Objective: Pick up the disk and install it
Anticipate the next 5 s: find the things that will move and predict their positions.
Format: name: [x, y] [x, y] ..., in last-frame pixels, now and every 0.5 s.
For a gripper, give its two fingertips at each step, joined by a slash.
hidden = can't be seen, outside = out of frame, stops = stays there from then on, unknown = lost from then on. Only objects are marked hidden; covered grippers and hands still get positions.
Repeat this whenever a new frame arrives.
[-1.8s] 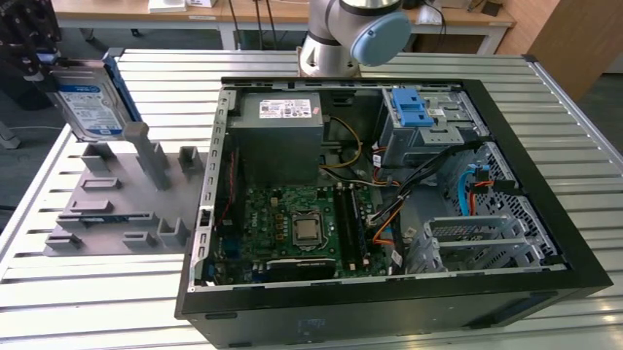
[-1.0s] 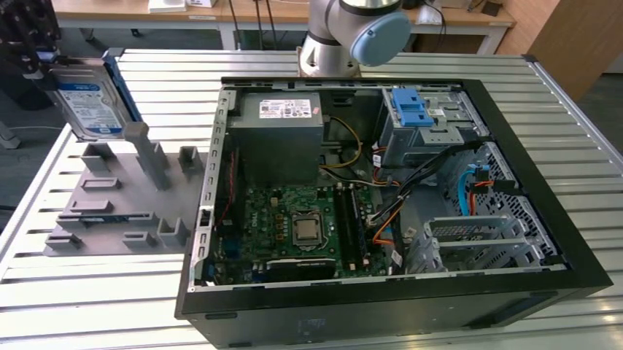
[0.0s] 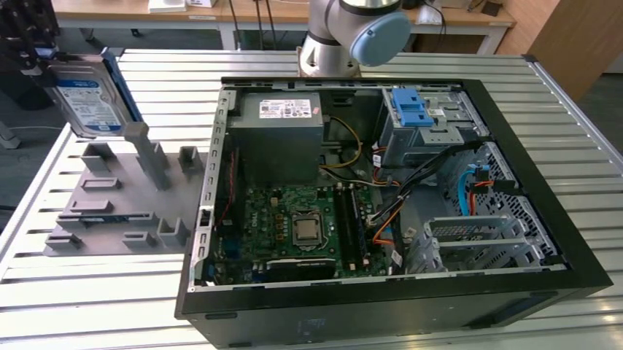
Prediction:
hard disk in blue caddy: [92, 96] [91, 94] [91, 91] [89, 89] [88, 86] [87, 84] [85, 80] [84, 78] [82, 75] stops
gripper: [60, 77]/[51, 89] [59, 74]/[50, 85] [57, 71]/[48, 83] [55, 68]/[46, 79] [53, 65]/[44, 76] [52, 62]/[43, 73] [50, 59]/[41, 70] [48, 55]/[39, 67] [46, 52]/[36, 63] stops

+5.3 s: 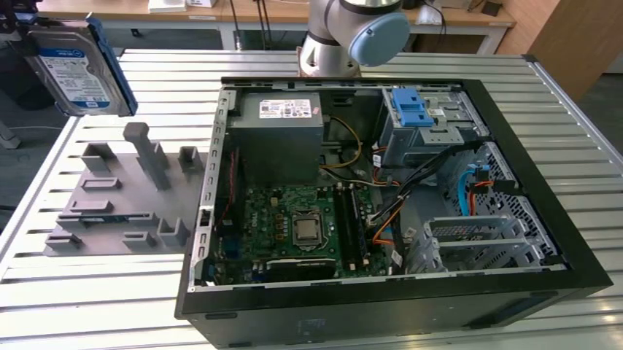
hard disk in blue caddy: [80, 70] [79, 67] [78, 65] [77, 62] [75, 60] [74, 56] [72, 52] [70, 48] [67, 44] [64, 38] [61, 32]
gripper: [44, 47]/[34, 58] [43, 44]/[33, 55] [42, 42]/[31, 53] [41, 39]/[30, 50] [39, 36]/[28, 47] [37, 32]/[26, 43] [35, 28]/[24, 39] [32, 23]/[21, 33] [30, 18]/[18, 29] [27, 13]/[15, 23] [21, 5]/[9, 15]

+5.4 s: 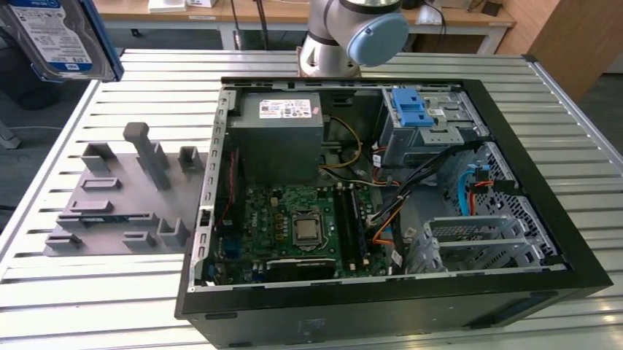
hard disk in blue caddy: [58, 27] [55, 21] [53, 17] [52, 16] [52, 16] [52, 17] [53, 17] [55, 17] [57, 17] [60, 17] [63, 17]
gripper: outside/[4, 7] outside outside outside outside outside outside outside outside outside outside

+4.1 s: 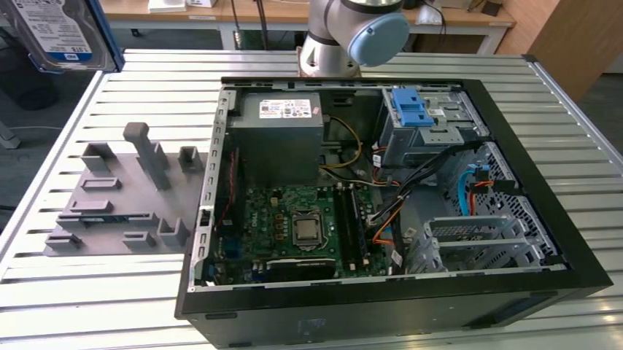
hard disk in blue caddy: [57, 17] [60, 17] [63, 17] [67, 17] [70, 17] [73, 17] [74, 18] [74, 22] [74, 26] [79, 27] [89, 28]
gripper: outside outside outside outside outside outside outside outside outside/[18, 3] outside/[22, 5] outside/[32, 6]

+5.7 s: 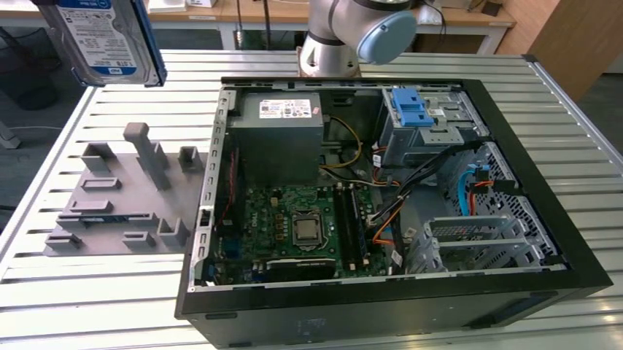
hard disk in blue caddy: [103, 30] [111, 32] [119, 33] [119, 37] [119, 40] [120, 40] [127, 41] [133, 43] [138, 45] [140, 48] [141, 52]
gripper: outside/[49, 8] outside/[62, 9] outside/[67, 11] [77, 4]/[66, 15] [75, 7]/[64, 19] [77, 6]/[67, 19] [83, 7]/[73, 20] [92, 8]/[83, 21] [95, 11]/[86, 24] [96, 14]/[87, 27] [97, 17]/[88, 30]

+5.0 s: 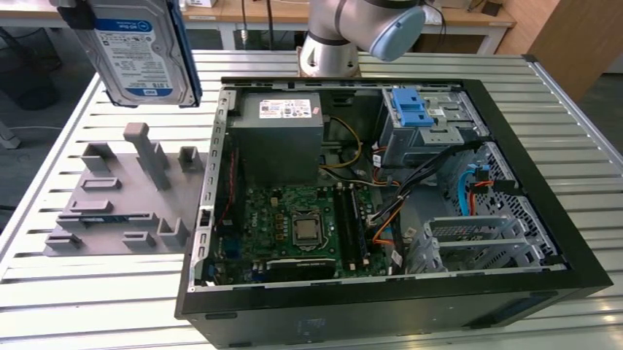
hard disk in blue caddy: [141, 52] [144, 54] [149, 56] [156, 58] [165, 60] [176, 61] [186, 62] [196, 63] [203, 64] [210, 64] [217, 65]
gripper: [97, 17]/[88, 30] [100, 19]/[90, 33] [105, 21]/[95, 36] [112, 23]/[103, 38] [123, 25]/[115, 39] [133, 26]/[125, 40] [143, 27]/[136, 41] [154, 27]/[147, 42] [164, 28]/[158, 43] [175, 29]/[169, 43] [185, 29]/[180, 44]

